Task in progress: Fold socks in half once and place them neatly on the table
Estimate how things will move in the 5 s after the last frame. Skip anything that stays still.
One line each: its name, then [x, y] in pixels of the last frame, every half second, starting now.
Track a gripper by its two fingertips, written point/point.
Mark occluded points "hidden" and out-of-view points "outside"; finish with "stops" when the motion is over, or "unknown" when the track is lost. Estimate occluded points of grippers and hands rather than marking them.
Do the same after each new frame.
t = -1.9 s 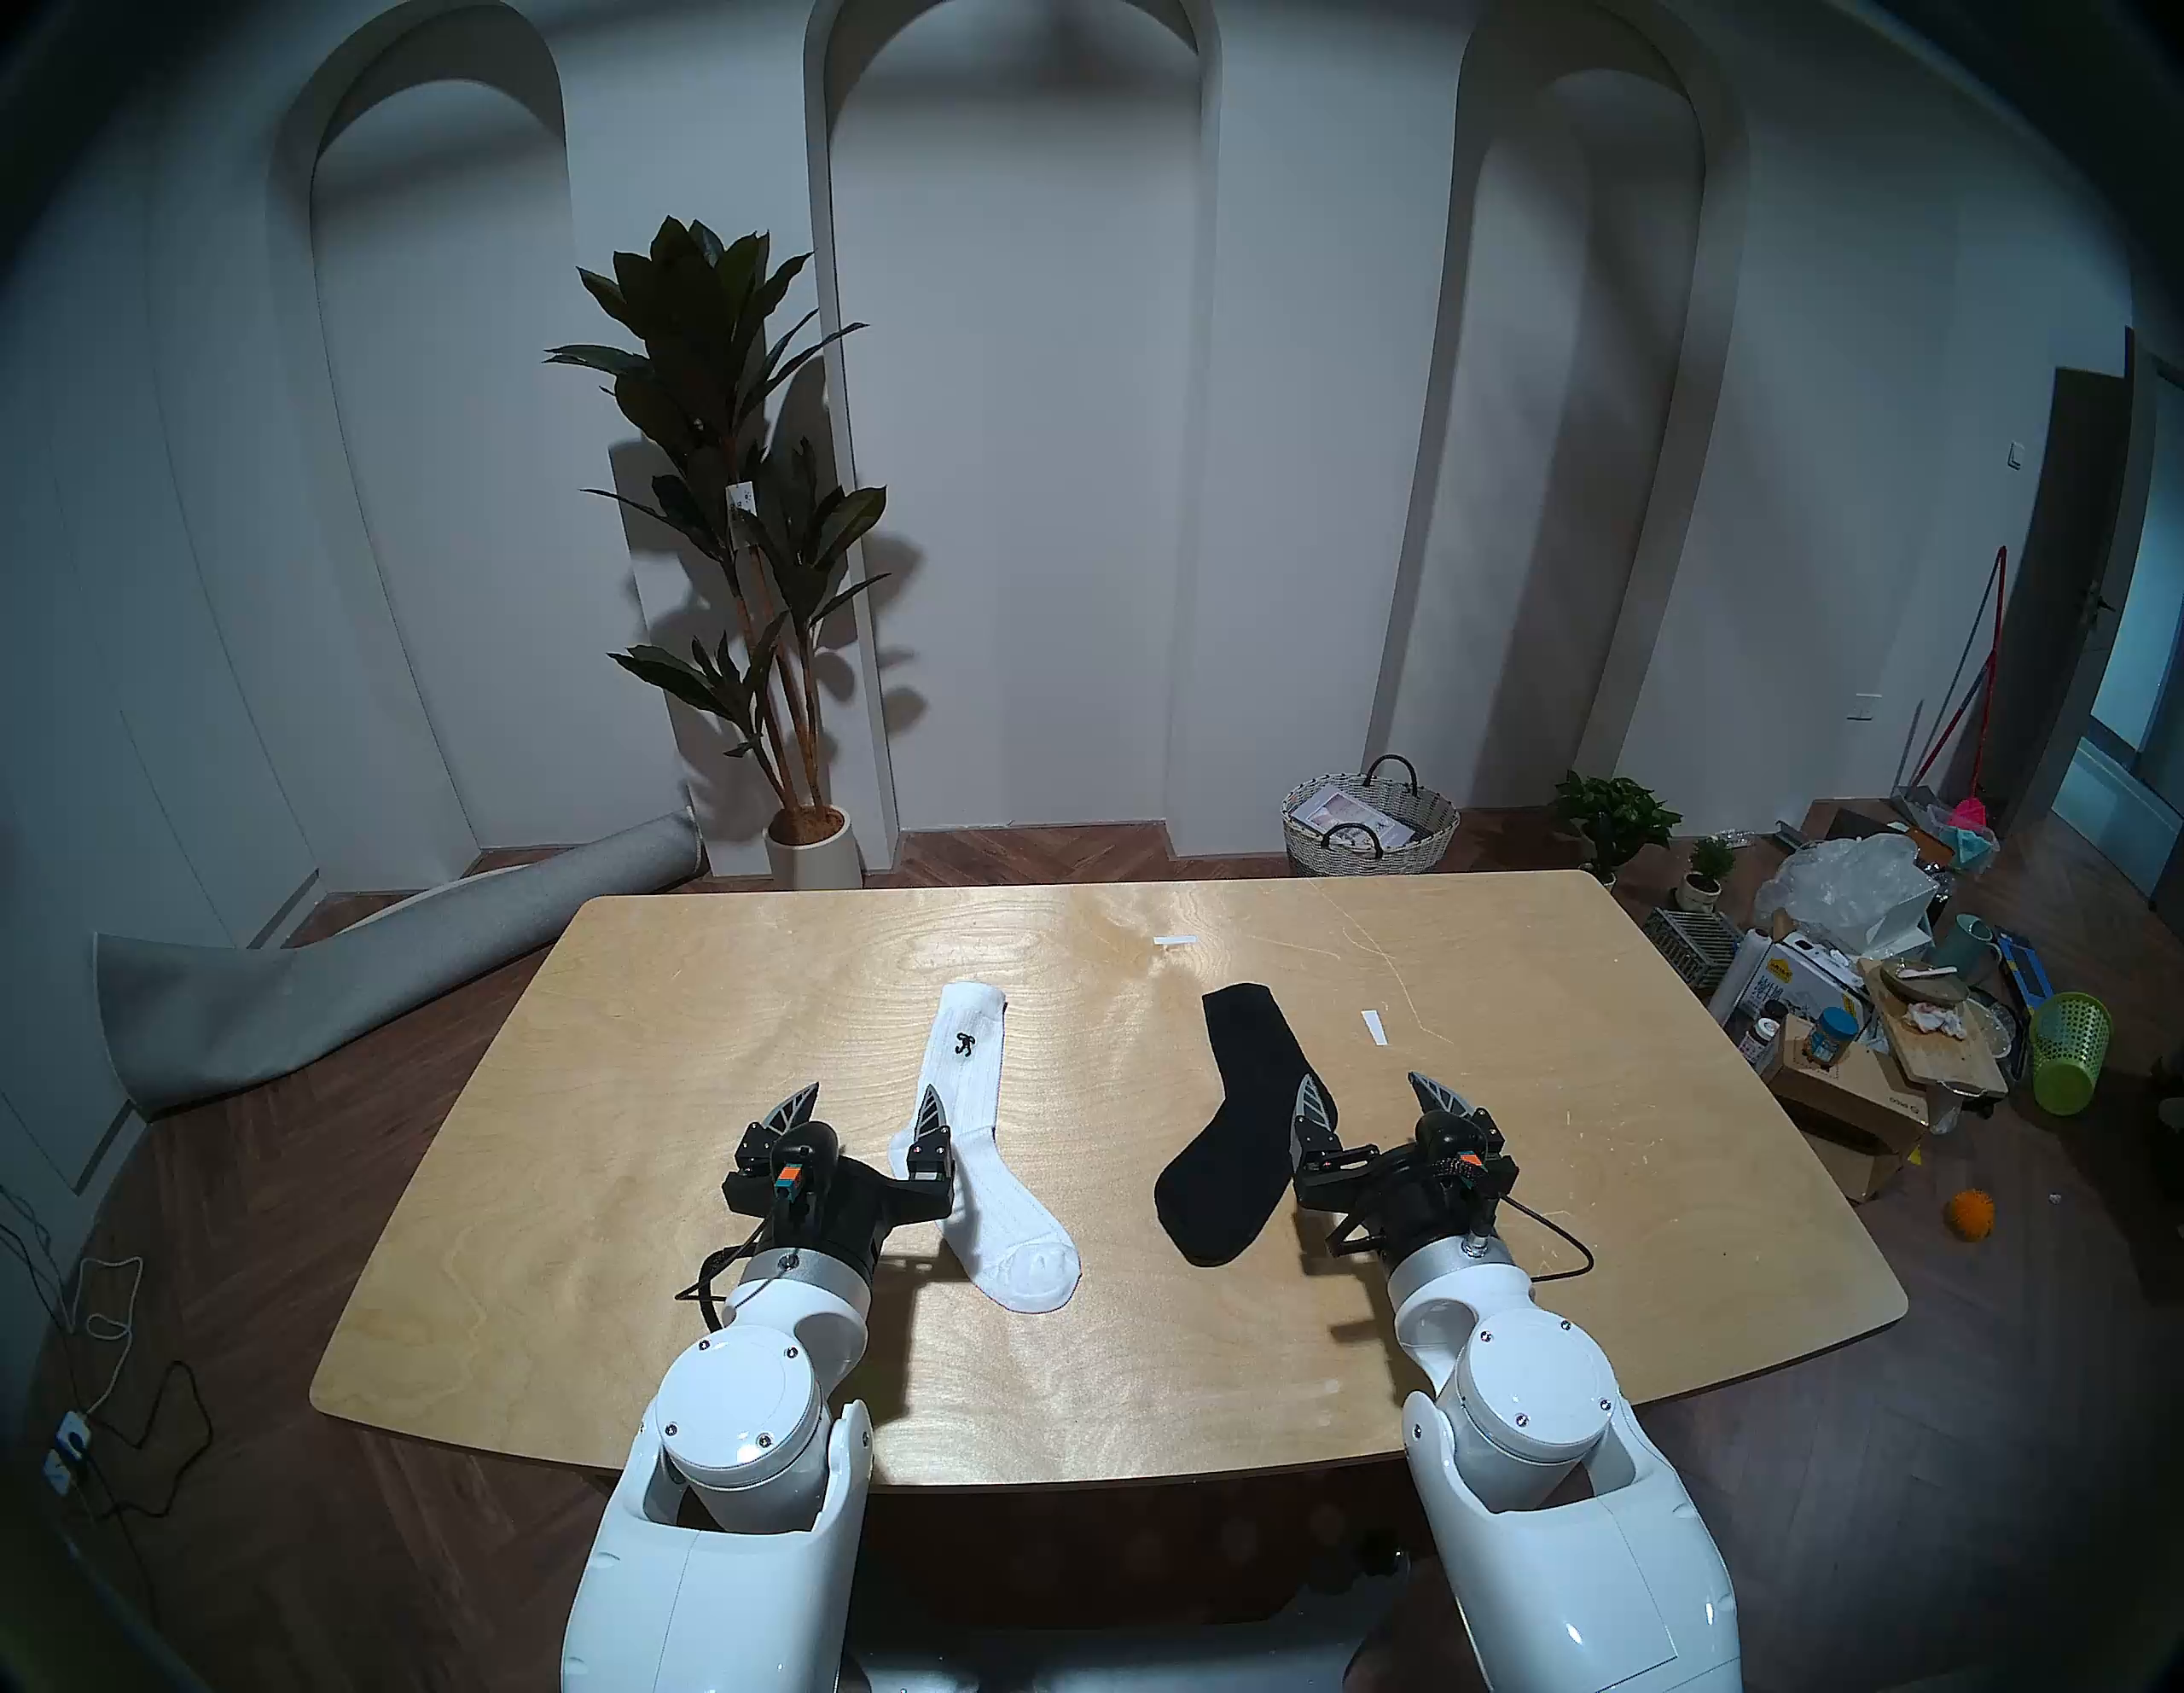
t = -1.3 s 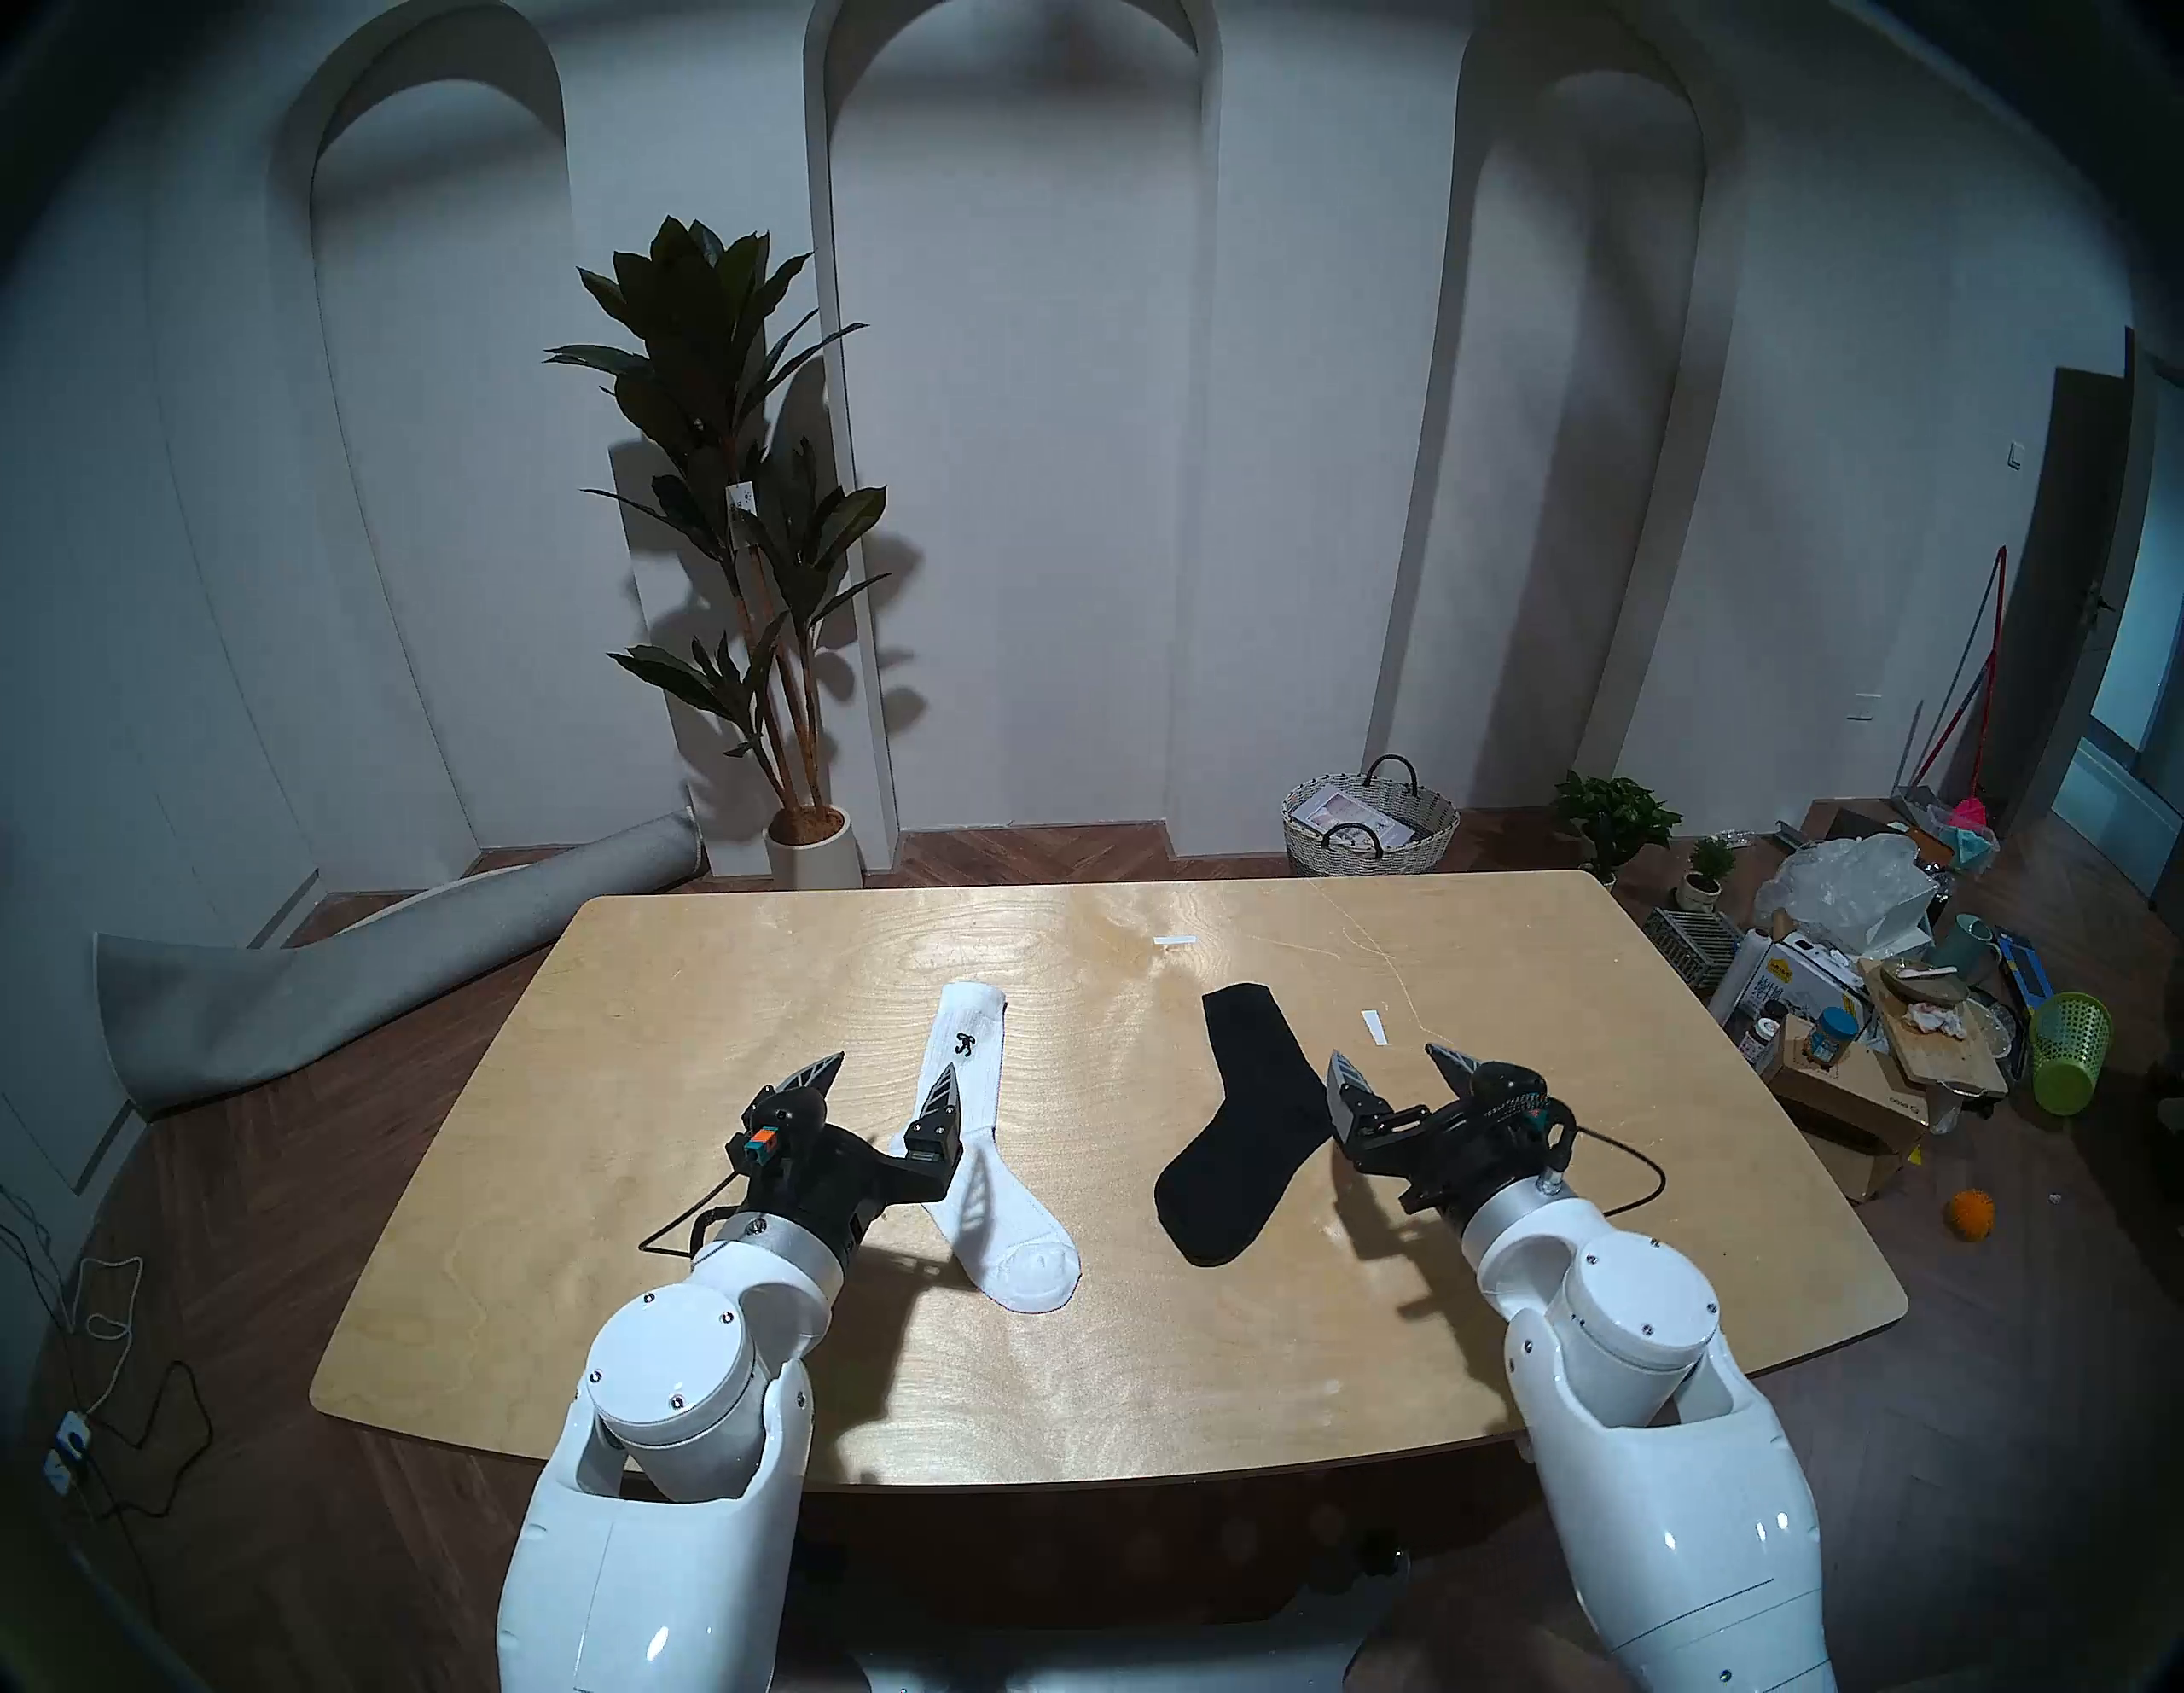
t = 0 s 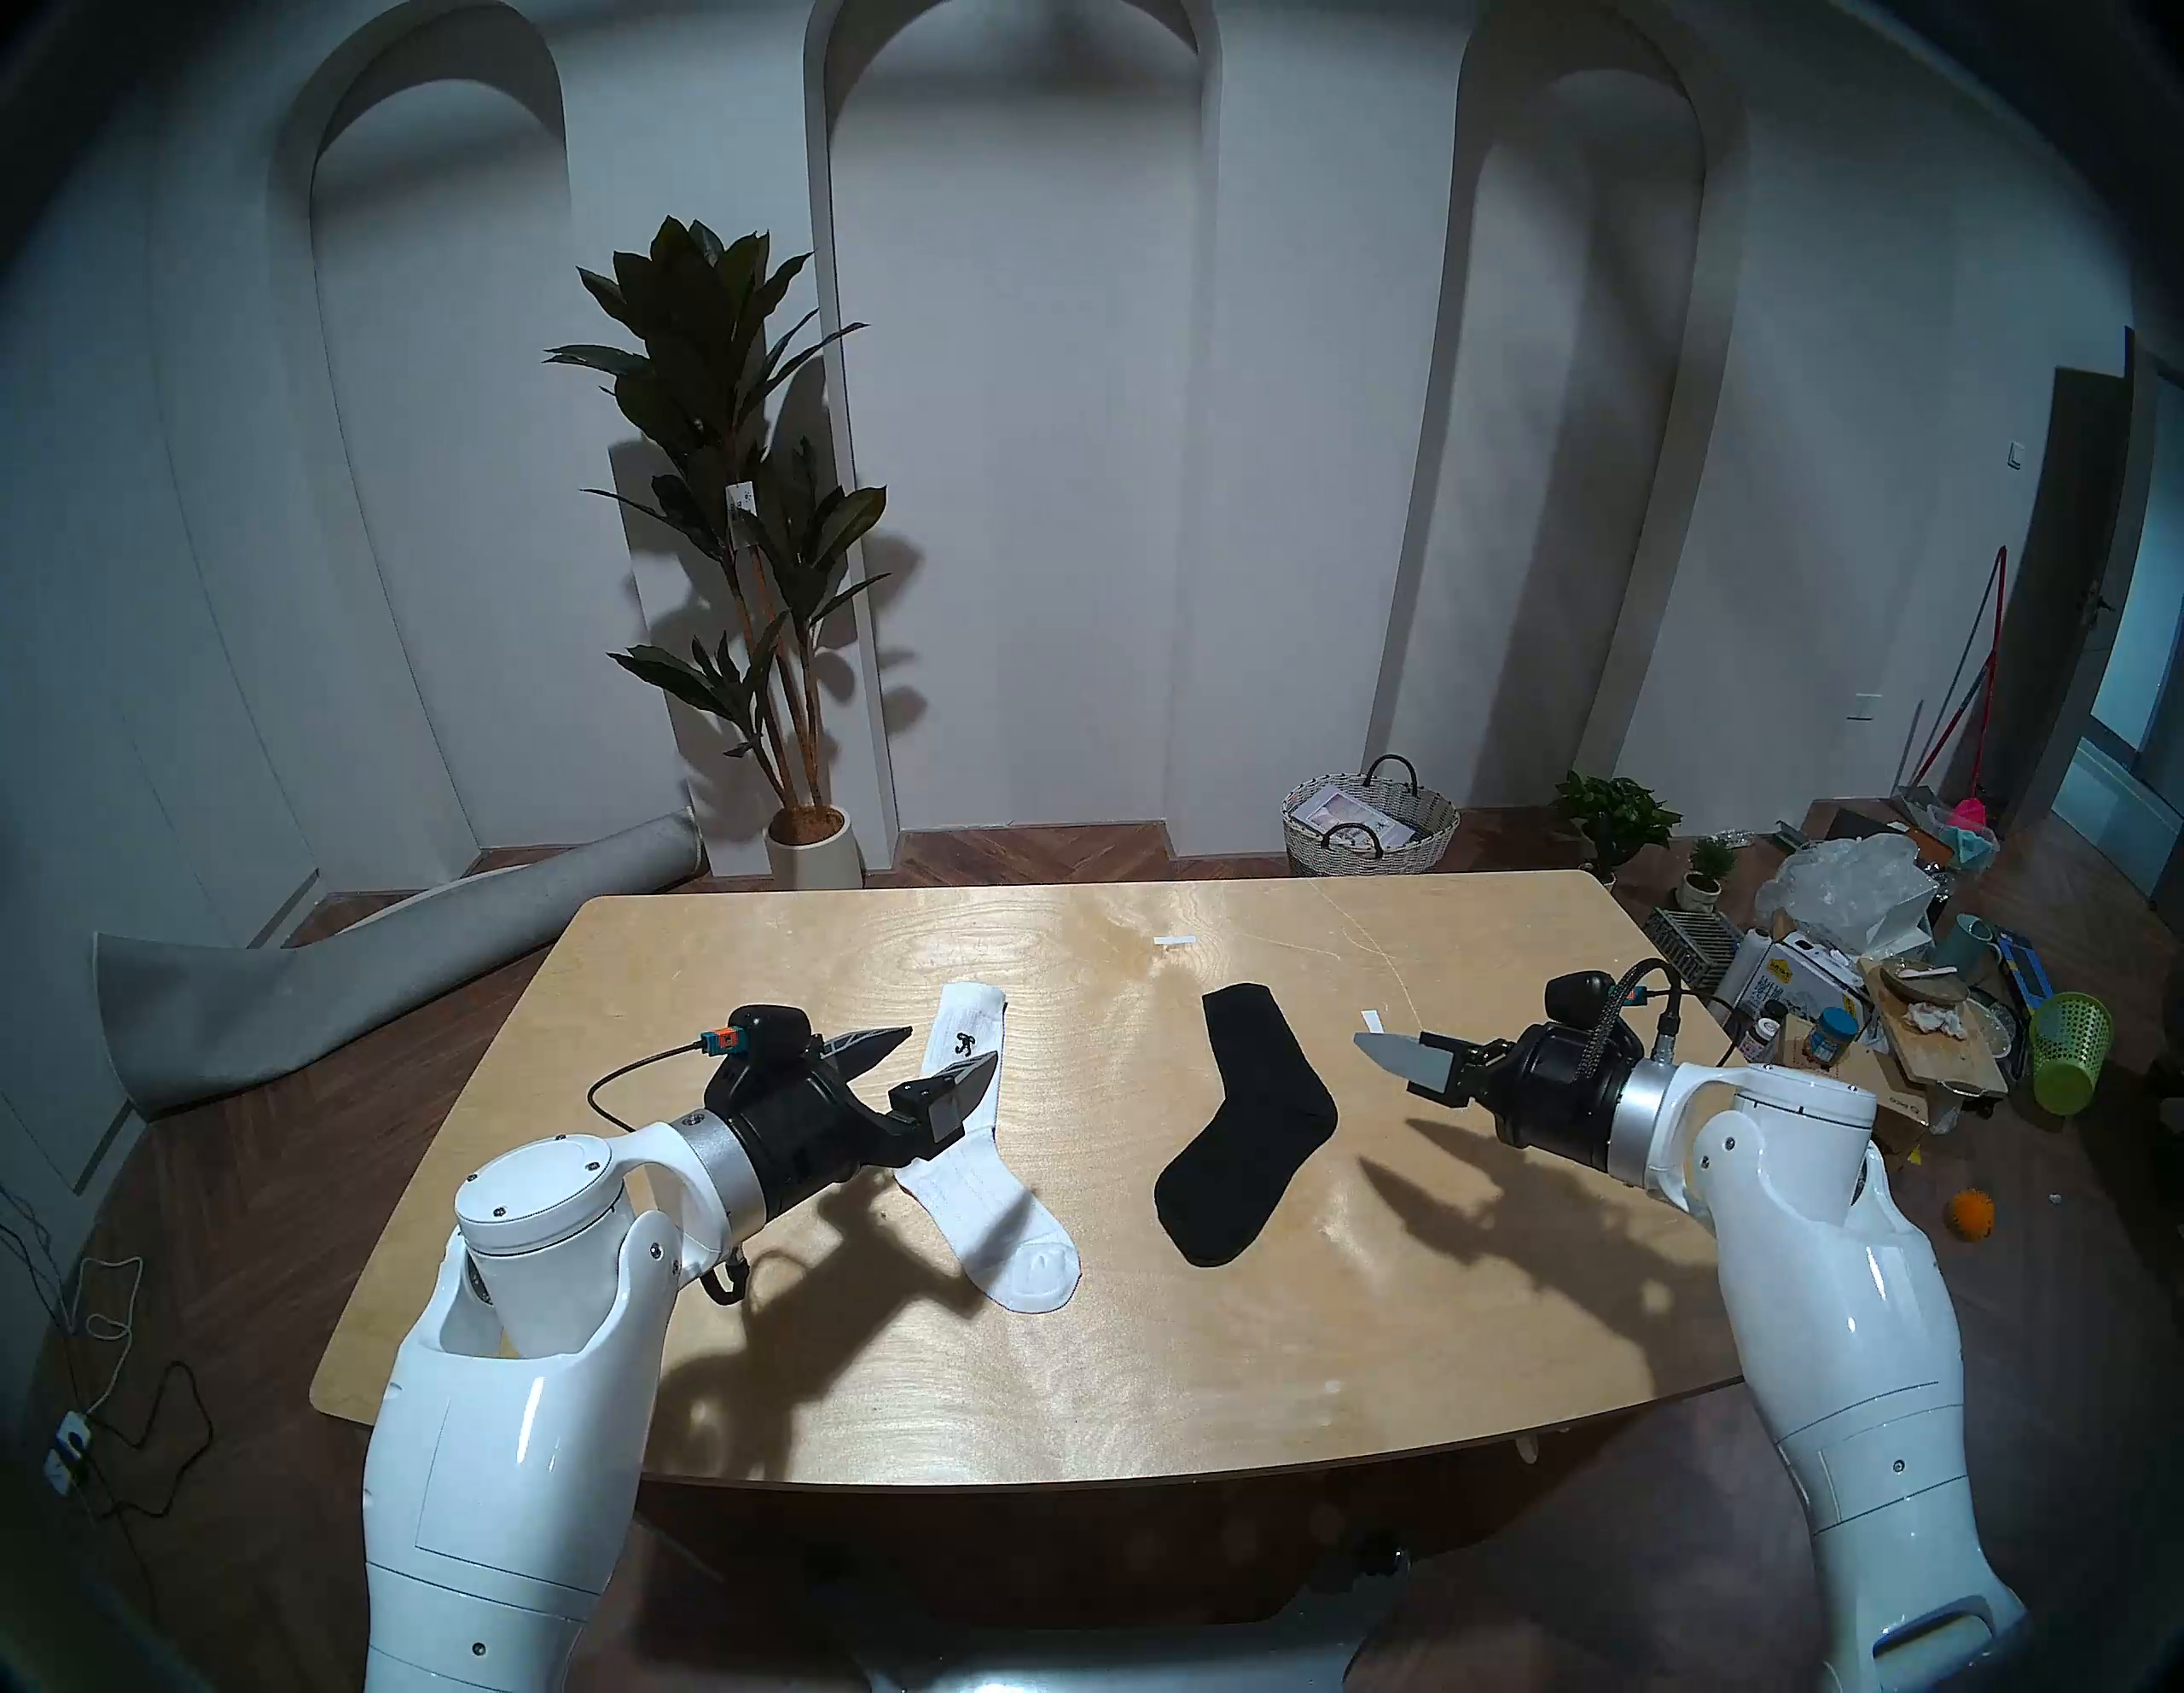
robot's left gripper: [914, 1036]/[992, 1058] [917, 1032]/[994, 1055] [887, 1018]/[961, 1037] [872, 1017]/[945, 1035] [886, 1020]/[959, 1038] [903, 1006]/[977, 1026] [903, 996]/[978, 1015] [908, 996]/[986, 1013] [931, 1020]/[1011, 1036] [933, 1031]/[1015, 1046] [921, 1037]/[1005, 1050]
robot's right gripper: [1405, 1043]/[1356, 1039] [1454, 1030]/[1413, 1009] [1417, 1008]/[1375, 983] [1375, 1011]/[1329, 980] [1330, 1010]/[1282, 973] [1289, 1015]/[1238, 973] [1278, 1006]/[1225, 964] [1276, 1009]/[1220, 971] [1277, 1019]/[1222, 987] [1265, 1021]/[1212, 994] [1243, 1032]/[1217, 1020]

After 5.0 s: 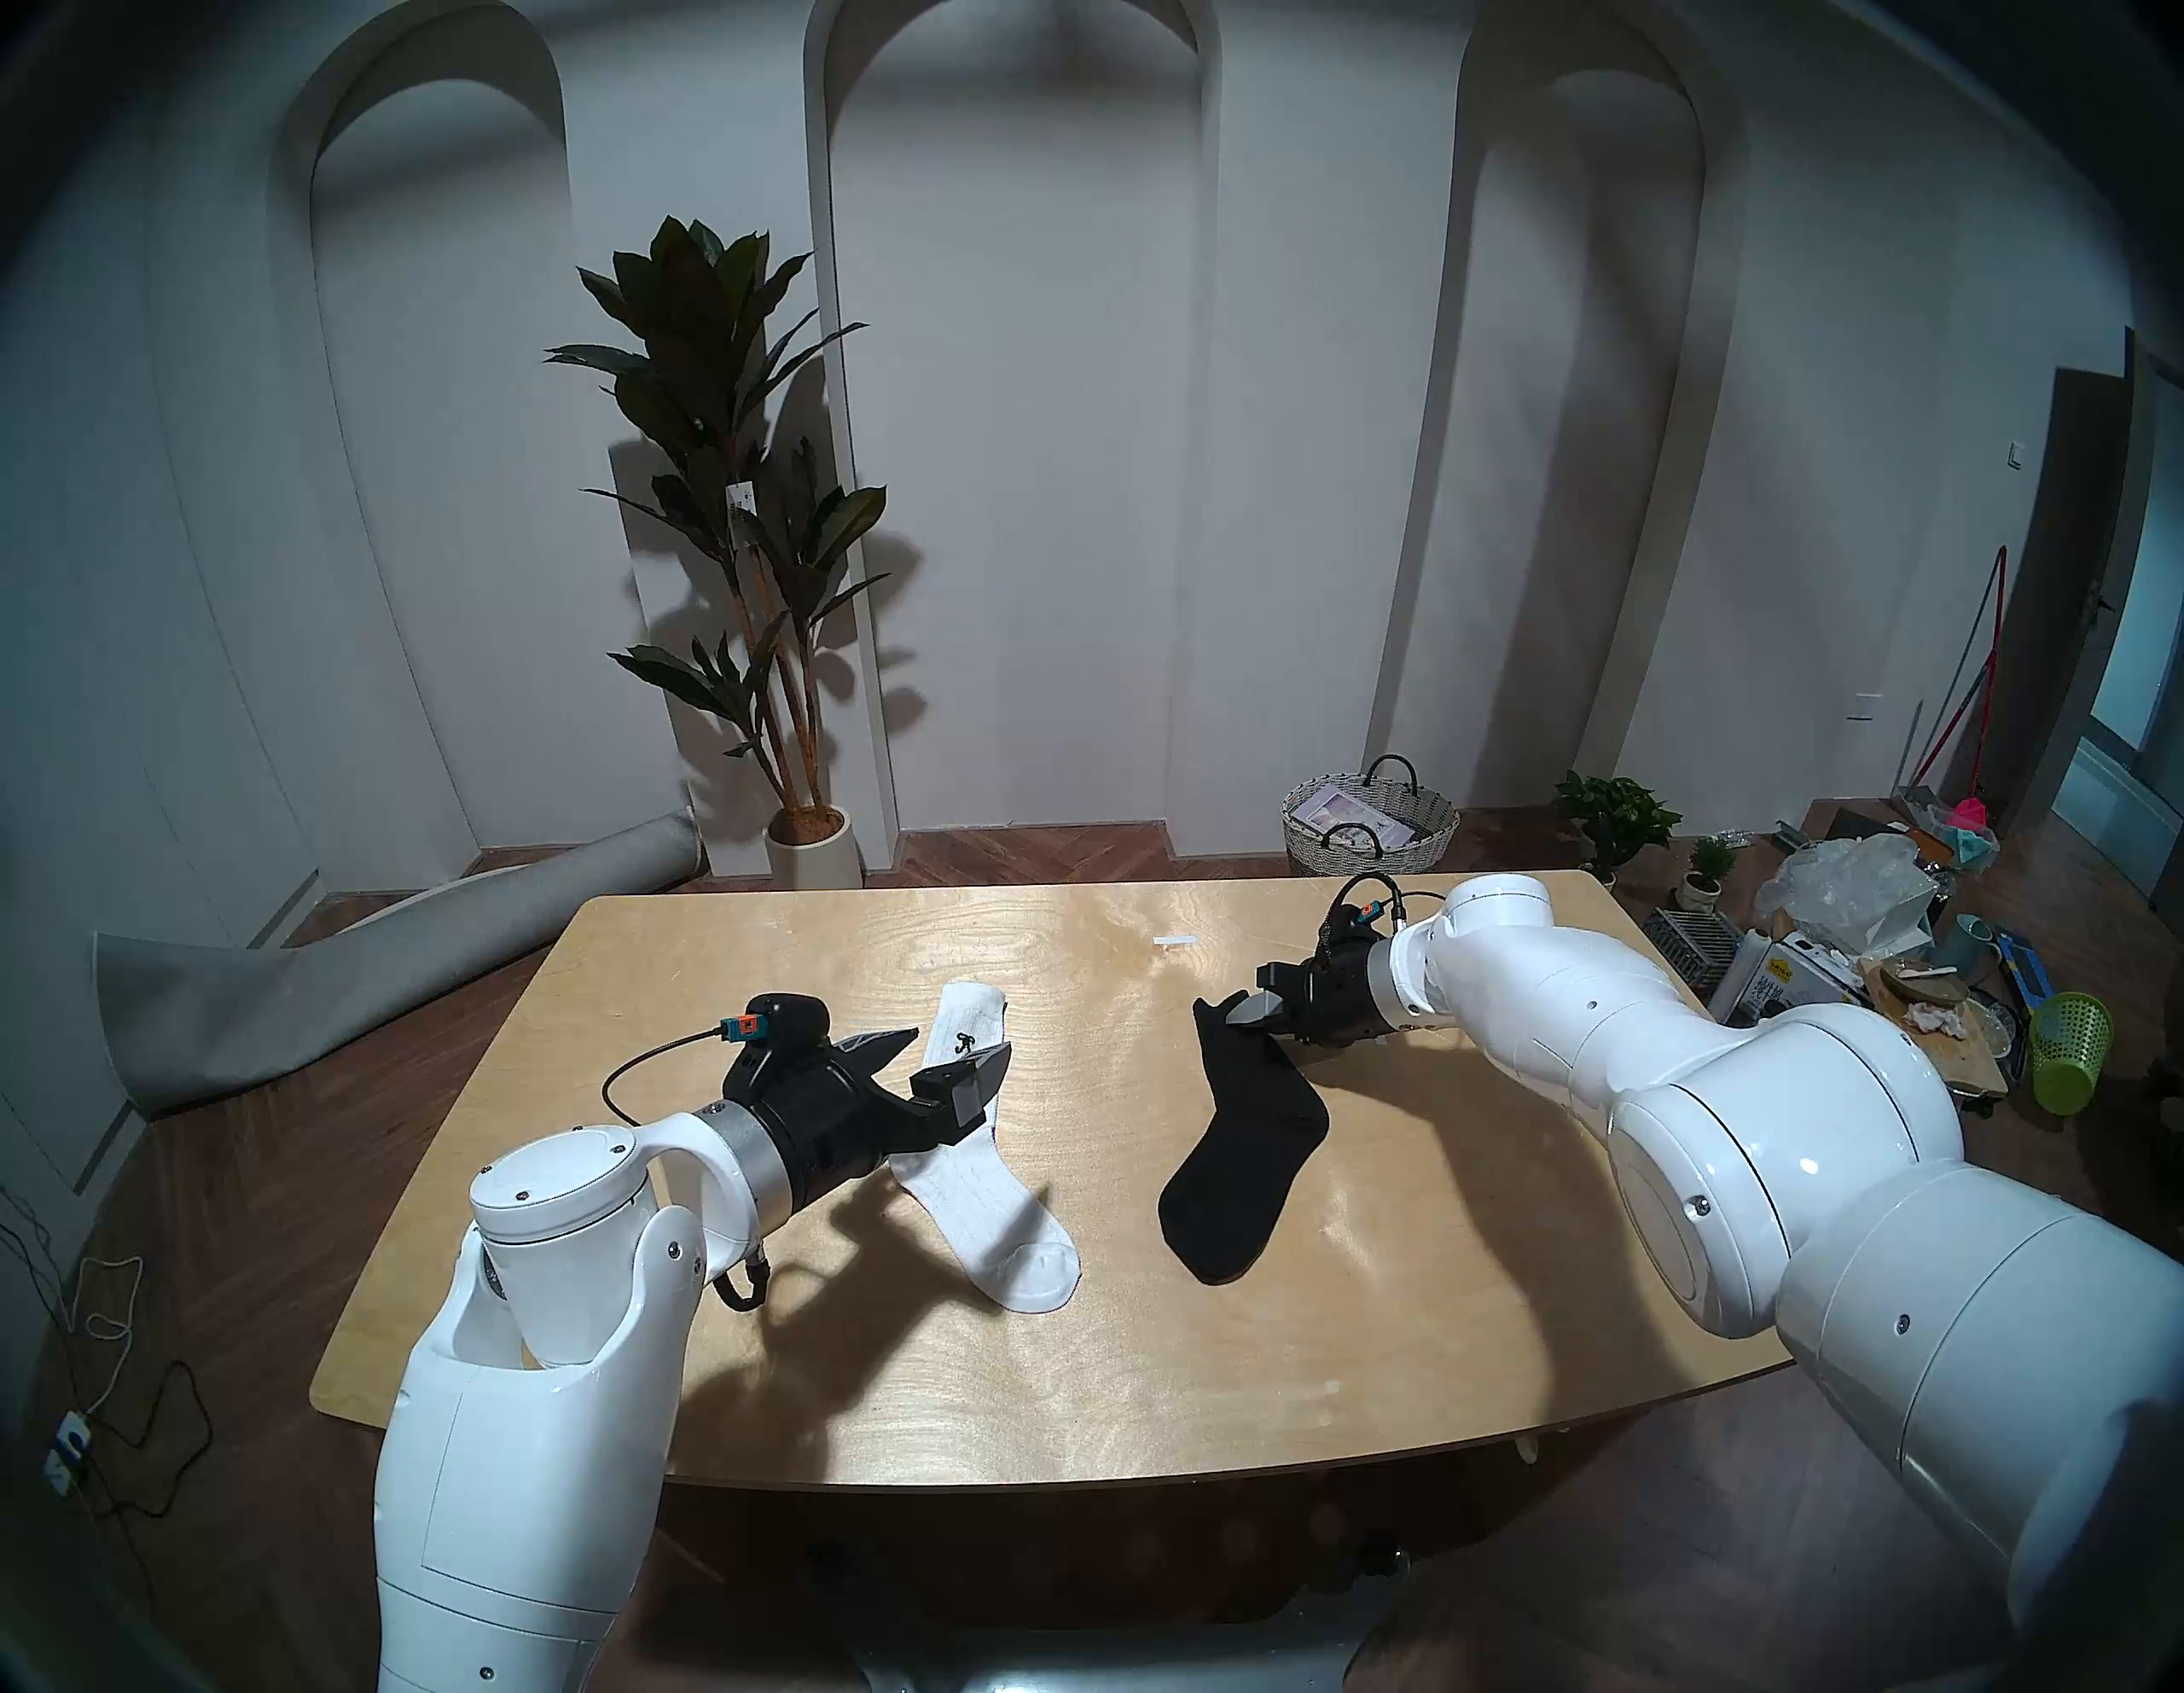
black sock: [1246, 1140] [1249, 1143] [1258, 1106] [1265, 1072] [1266, 1040] [1277, 1056] [1272, 1063] [1263, 1065] [1256, 1126] stops
robot's right gripper: [1243, 1032]/[1217, 1020] [1230, 1028]/[1227, 1027] [1243, 986]/[1241, 985] [1247, 943]/[1245, 942] [1246, 912]/[1244, 911] [1242, 943]/[1240, 943] [1239, 984]/[1237, 985] [1217, 966]/[1216, 966] [1209, 1082]/[1208, 1081] [1209, 1089]/[1209, 1089] [1239, 1078]/[1239, 1078]

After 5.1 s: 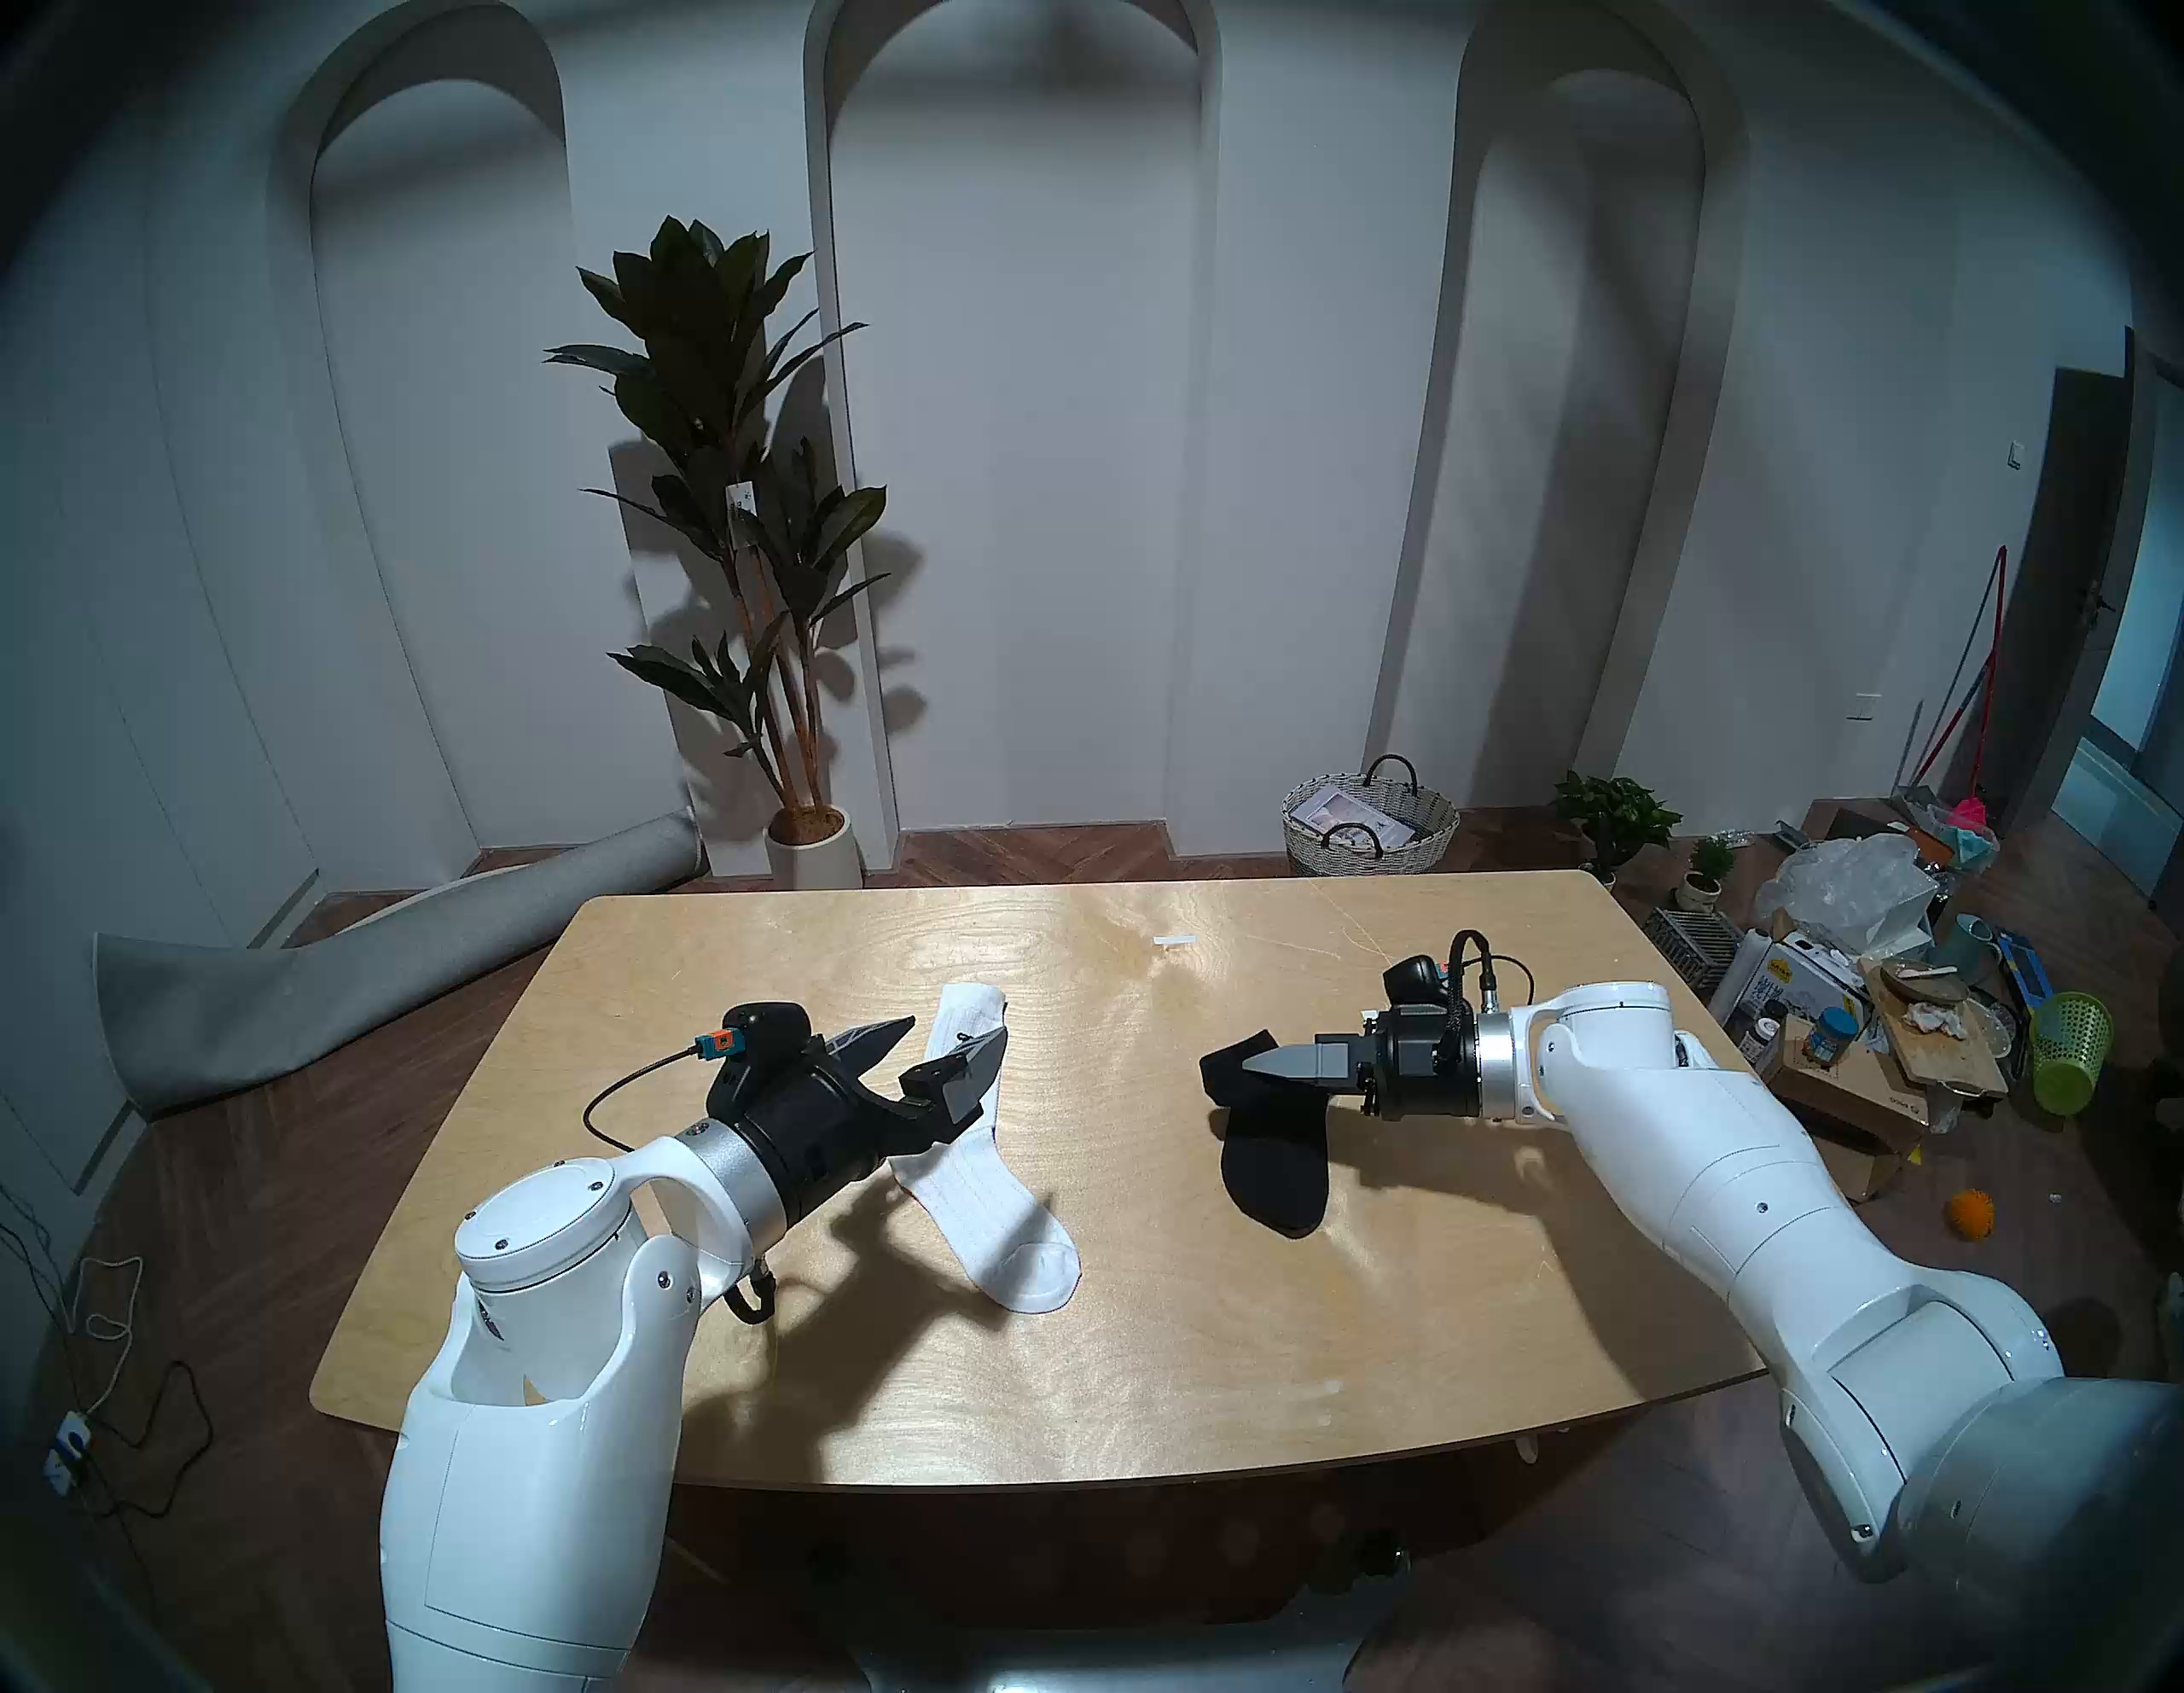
black sock: [1273, 1137] [1287, 1164] [1296, 1176] [1302, 1183] [1304, 1184] stops
robot's left gripper: [917, 1025]/[1001, 1035] [908, 1042]/[990, 1050] [916, 1046]/[998, 1053] [933, 1043]/[1015, 1051] [933, 1033]/[1020, 1042] [931, 1038]/[1020, 1045] [919, 1039]/[1006, 1045] [922, 1036]/[1009, 1042] [899, 1010]/[991, 1023] [895, 941]/[988, 958] [890, 971]/[975, 989]
robot's right gripper: [1247, 1066]/[1247, 1066] [1262, 1080]/[1262, 1080] [1281, 1096]/[1280, 1098] [1295, 1093]/[1294, 1095] [1303, 1090]/[1301, 1092] [1290, 1121]/[1288, 1124] [1271, 1172]/[1258, 1194] [1287, 1159]/[1234, 1249] [1286, 1043]/[1232, 1105] [1454, 910]/[1404, 923] [1507, 902]/[1466, 890]

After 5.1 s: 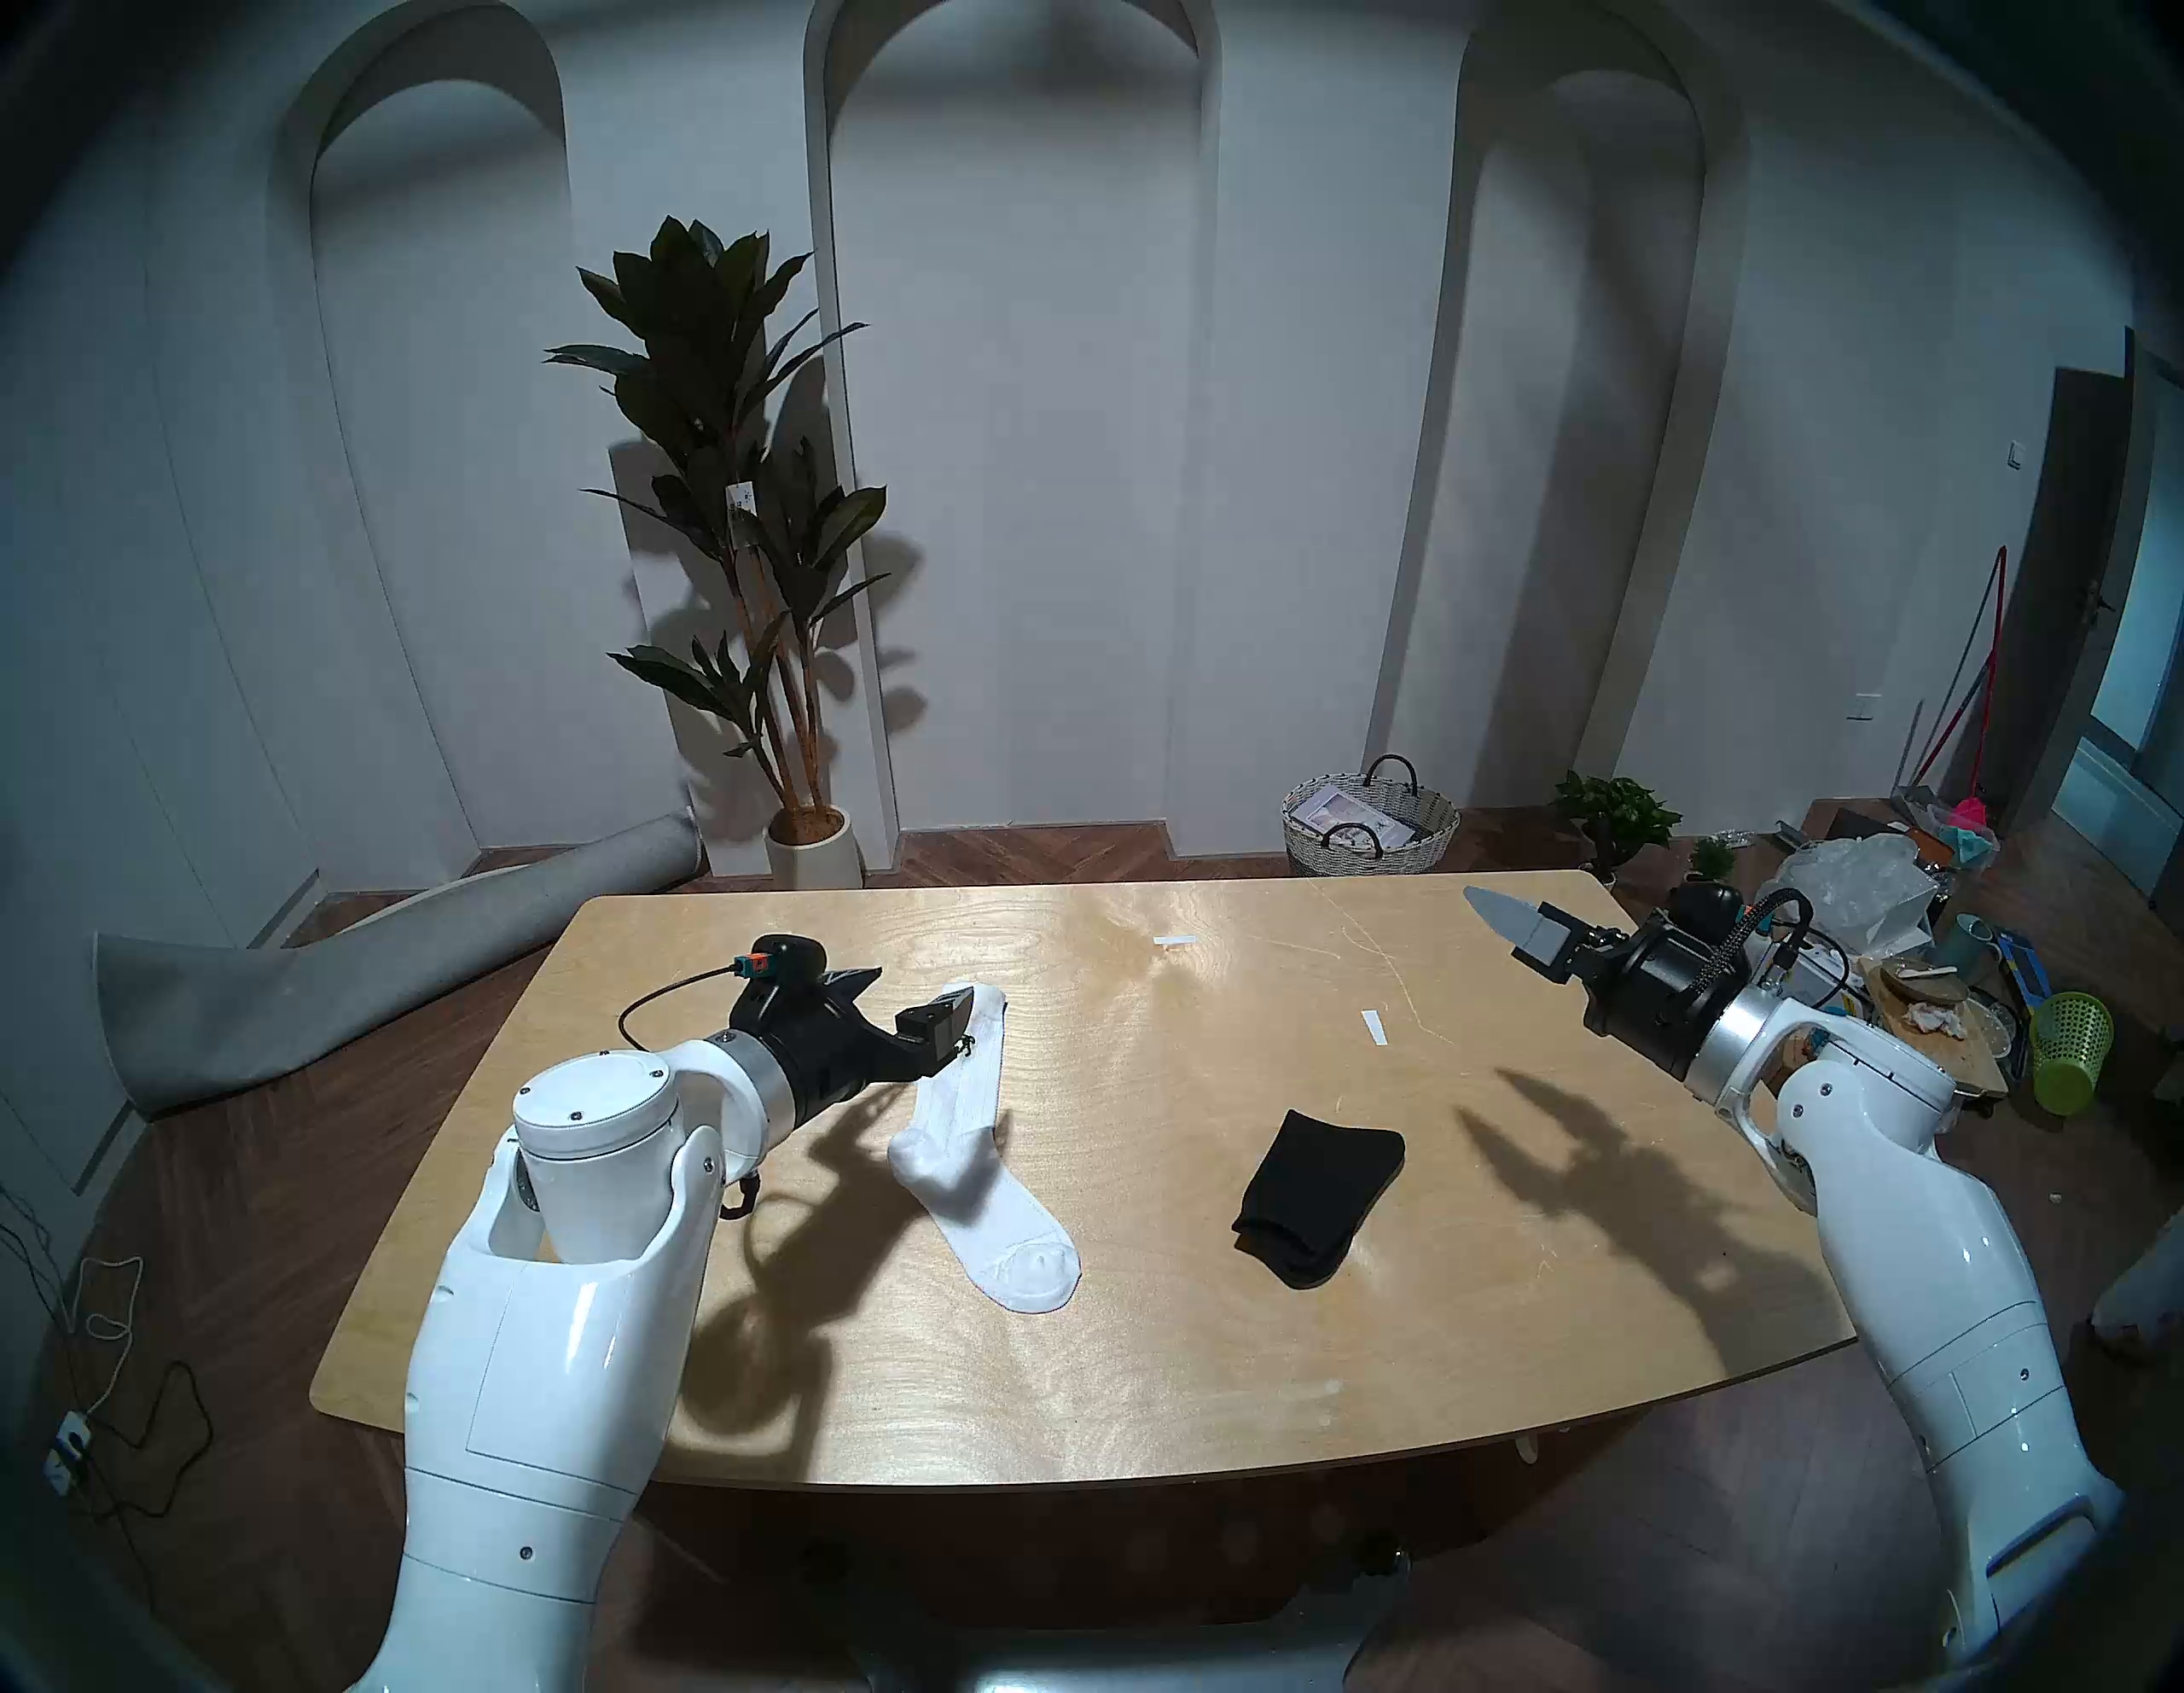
robot's left gripper: [884, 976]/[968, 993] [862, 989]/[940, 1006] [876, 979]/[949, 996] [898, 991]/[965, 1005] [910, 1002]/[974, 1012] [931, 1010]/[991, 1015] [939, 1005]/[998, 1008] [939, 1005]/[997, 1005] [941, 1010]/[998, 1009] [959, 1017]/[977, 1017] [951, 998]/[953, 998]
robot's right gripper: [1505, 906]/[1467, 891] [1476, 928]/[1450, 899] [1454, 984]/[1440, 943] [1453, 970]/[1453, 917] [1460, 935]/[1473, 876] [1444, 911]/[1467, 849] [1428, 899]/[1459, 834] [1418, 886]/[1456, 819] [1406, 878]/[1450, 809] [1398, 874]/[1446, 803] [1387, 874]/[1440, 800]

